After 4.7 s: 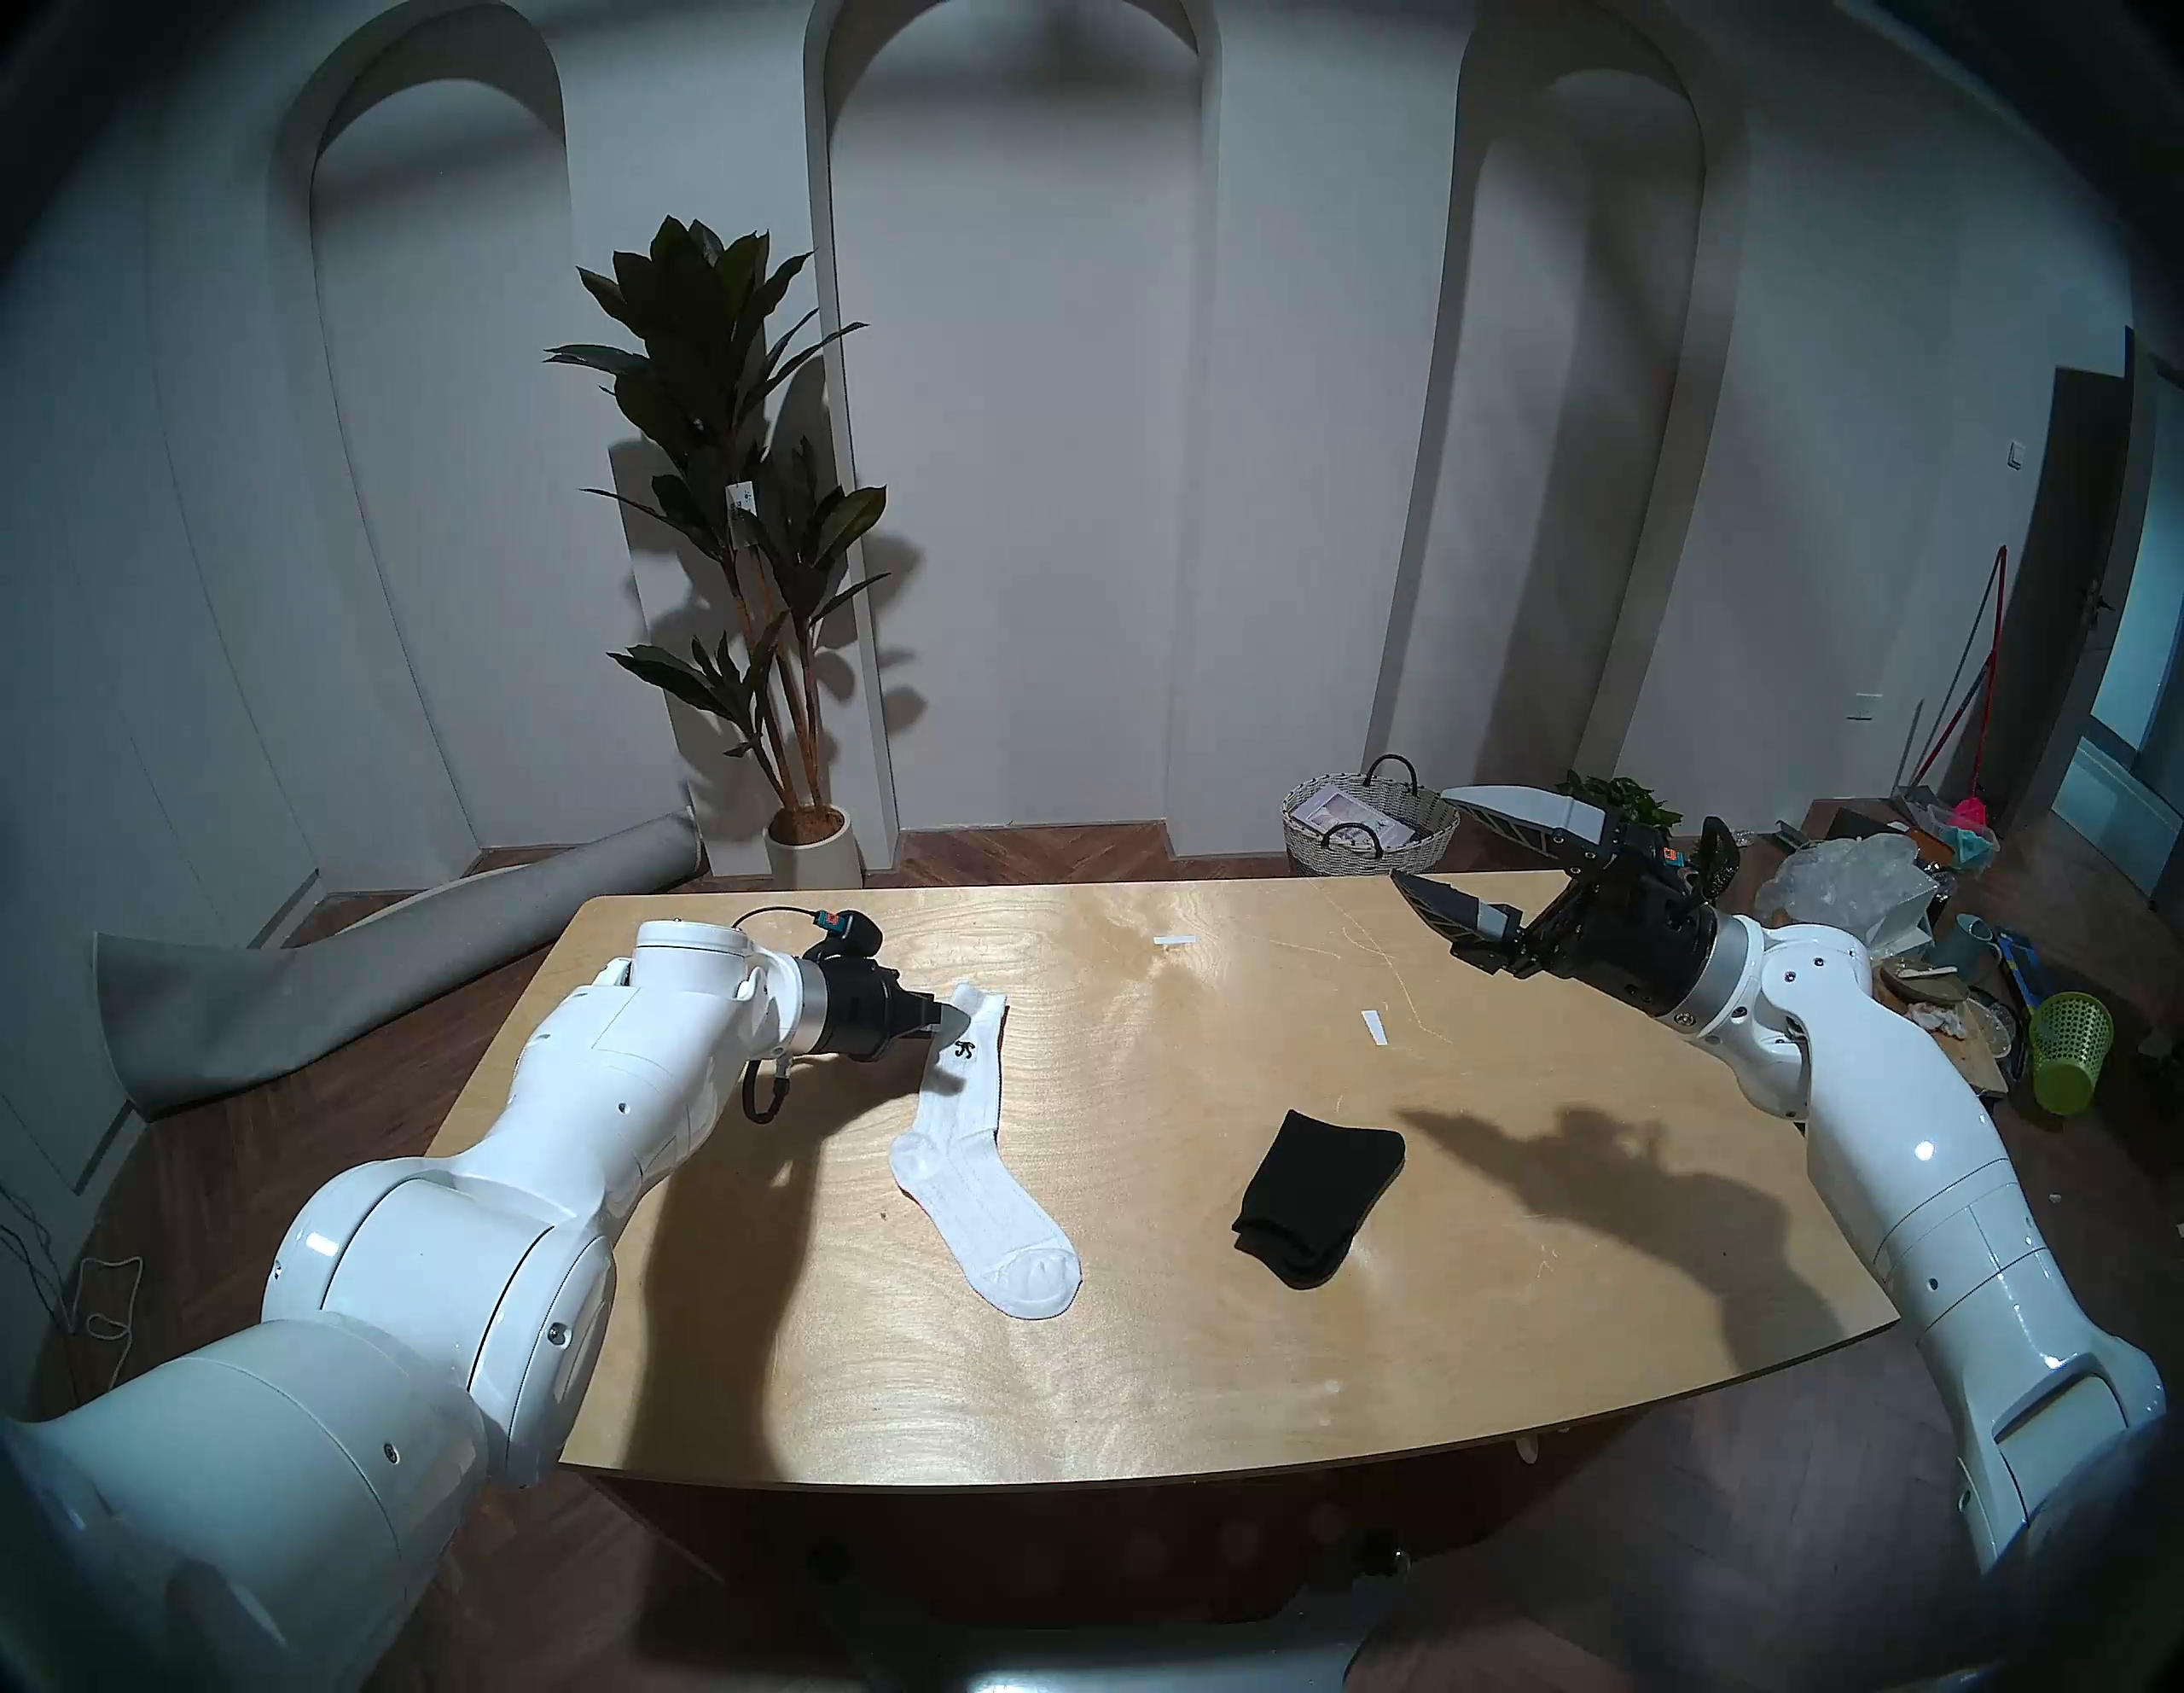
white sock: [976, 1164] [960, 1131] [944, 1098] [928, 1065] [925, 1064] [928, 1076] [934, 1098] [941, 1113] [946, 1122] [950, 1134] [957, 1157]
robot's left gripper: [964, 1021]/[966, 1021] [941, 972]/[943, 972] [932, 934]/[934, 934] [916, 912]/[918, 912] [917, 918]/[918, 918] [935, 962]/[936, 962] [939, 1013]/[940, 1015] [956, 1037]/[956, 1039] [961, 1068]/[962, 1070] [974, 1078]/[975, 1081] [974, 1086]/[990, 1116]
robot's right gripper: [1395, 871]/[1445, 799] [1382, 877]/[1436, 802] [1363, 890]/[1421, 812] [1342, 897]/[1403, 814] [1328, 896]/[1391, 809] [1329, 896]/[1390, 805] [1325, 911]/[1383, 817] stops

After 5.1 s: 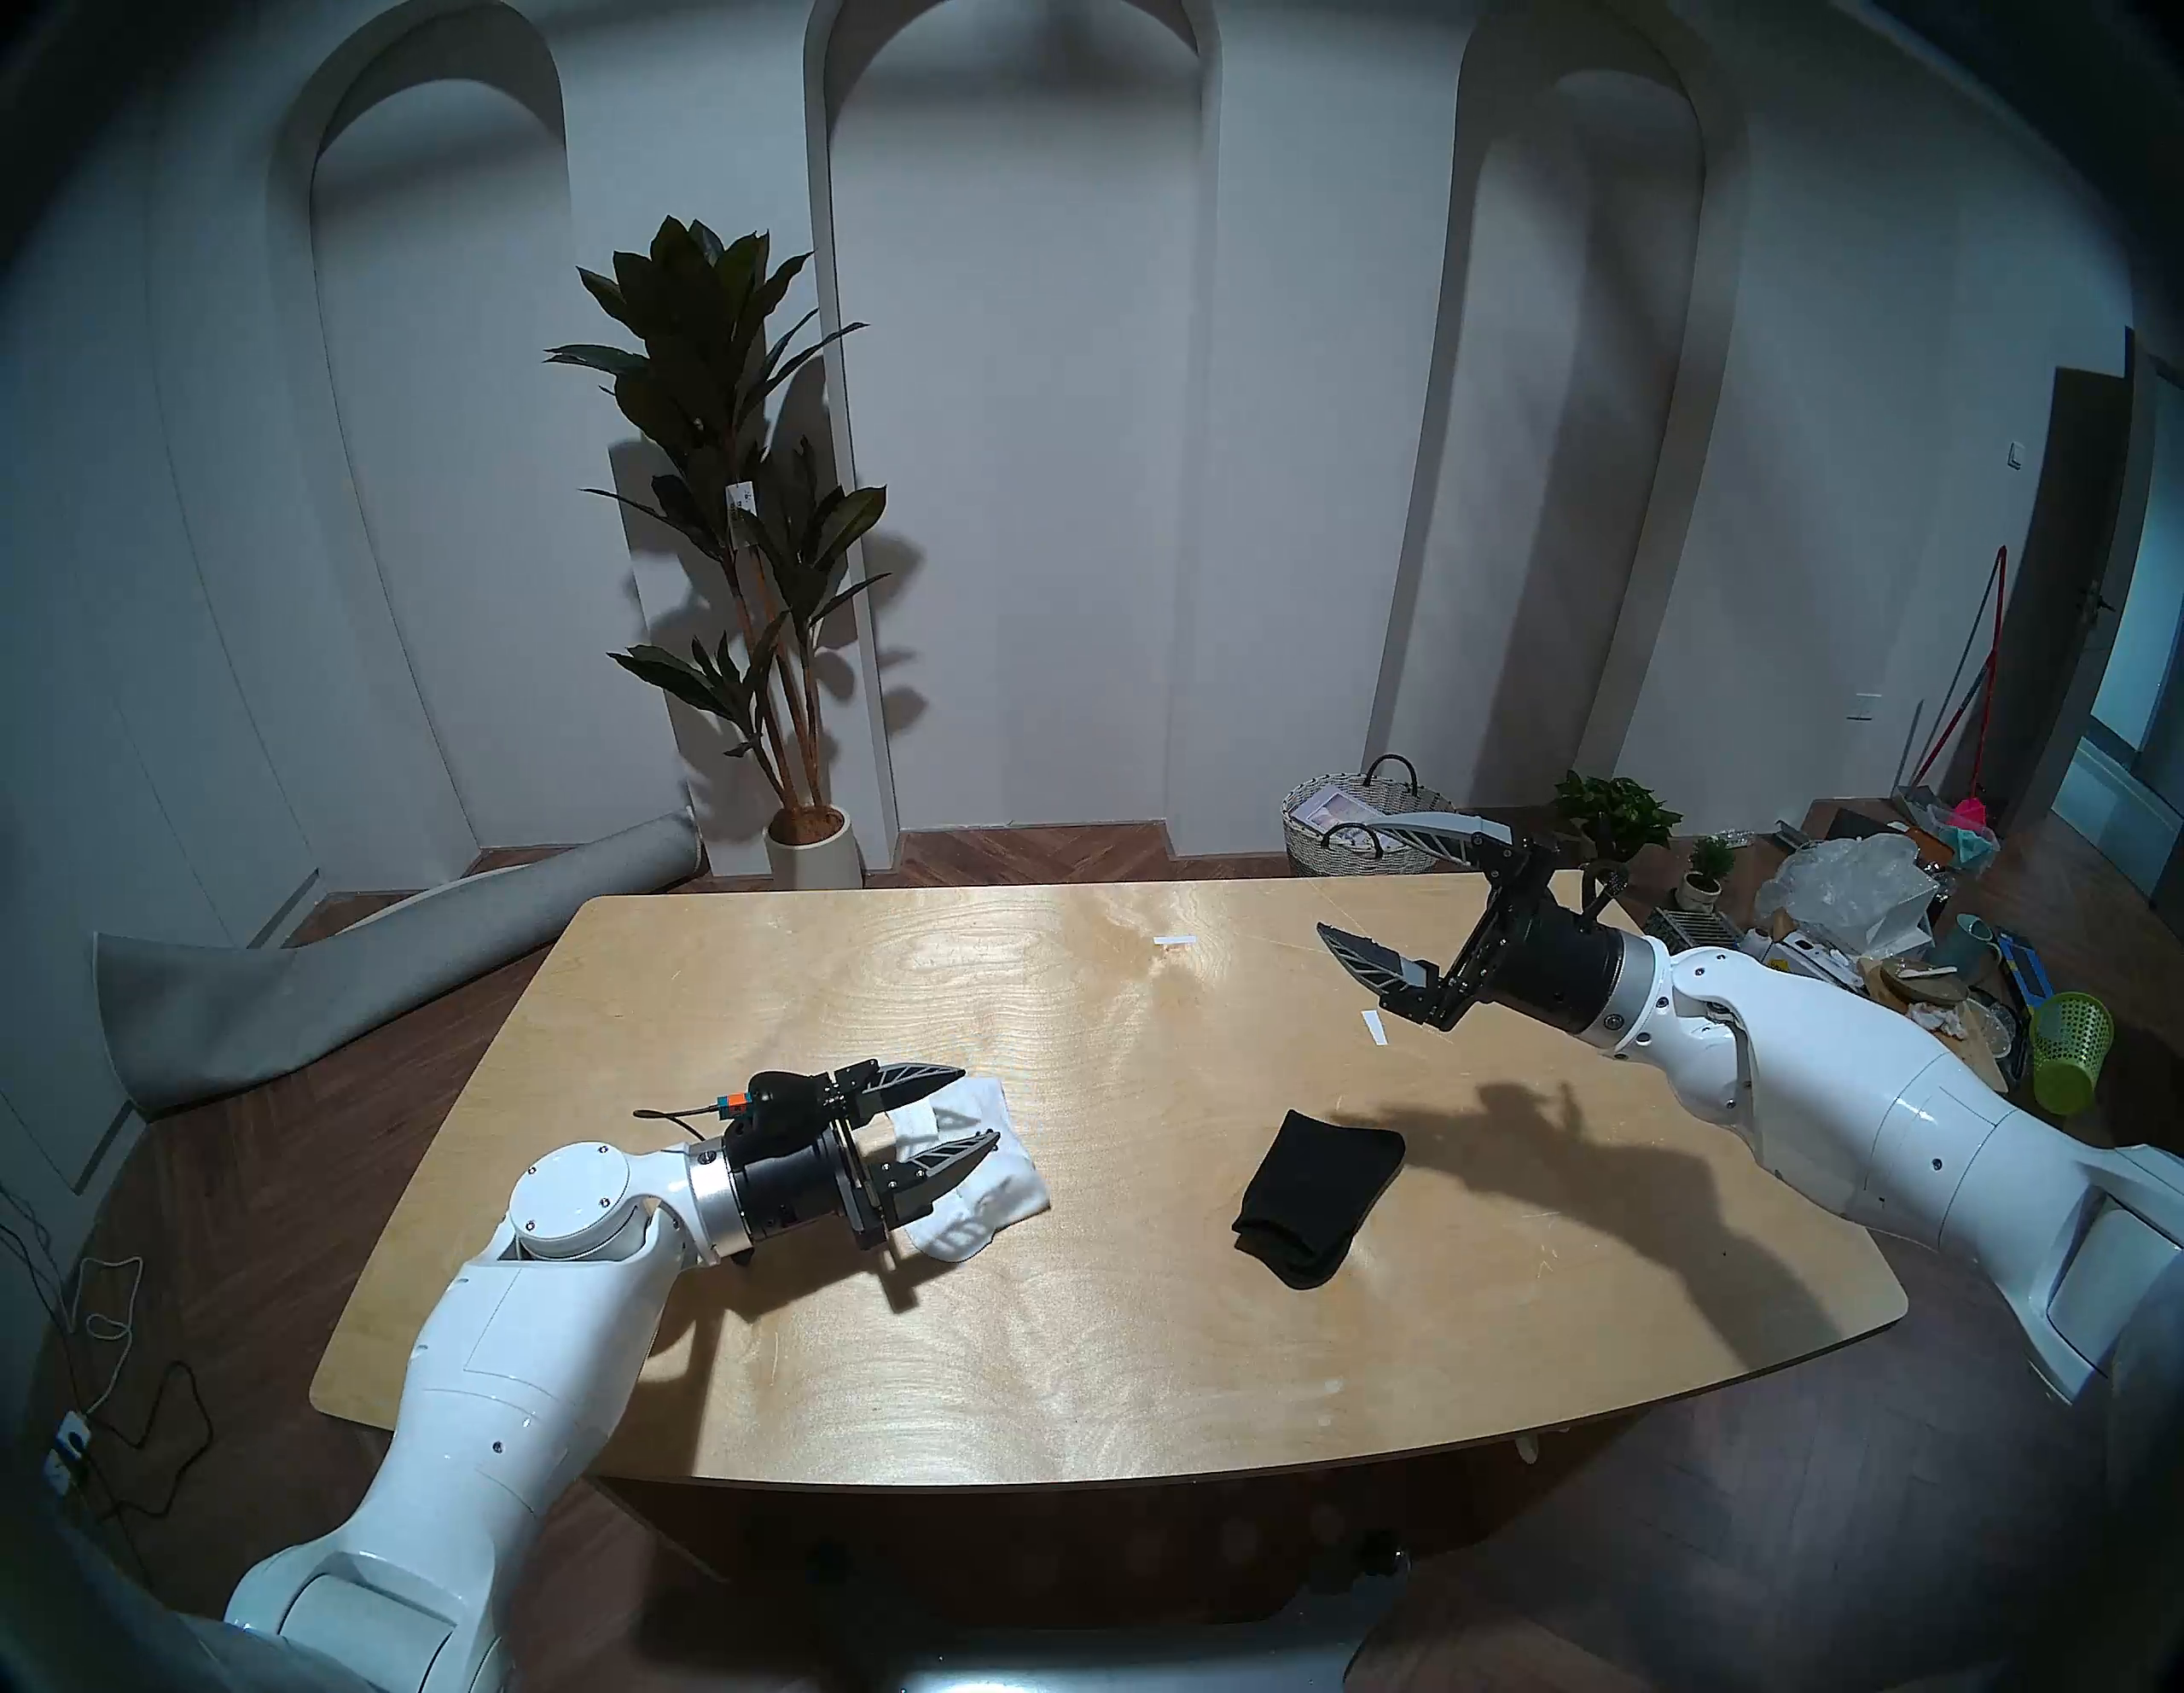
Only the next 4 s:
robot's left gripper: [964, 1078]/[994, 1134] [930, 1091]/[975, 1165] [835, 950]/[906, 1015] [797, 892]/[884, 946] [771, 870]/[866, 910] [772, 859]/[871, 889] [751, 864]/[853, 883] [742, 866]/[844, 884] [775, 884]/[871, 918]
robot's right gripper: [1321, 923]/[1370, 827] [1319, 916]/[1368, 819] [1297, 914]/[1331, 819] [1305, 850]/[1312, 773] [1313, 847]/[1294, 795] [1382, 838]/[1343, 814] [1404, 844]/[1355, 841] [1425, 859]/[1371, 861] [1432, 863]/[1376, 862]

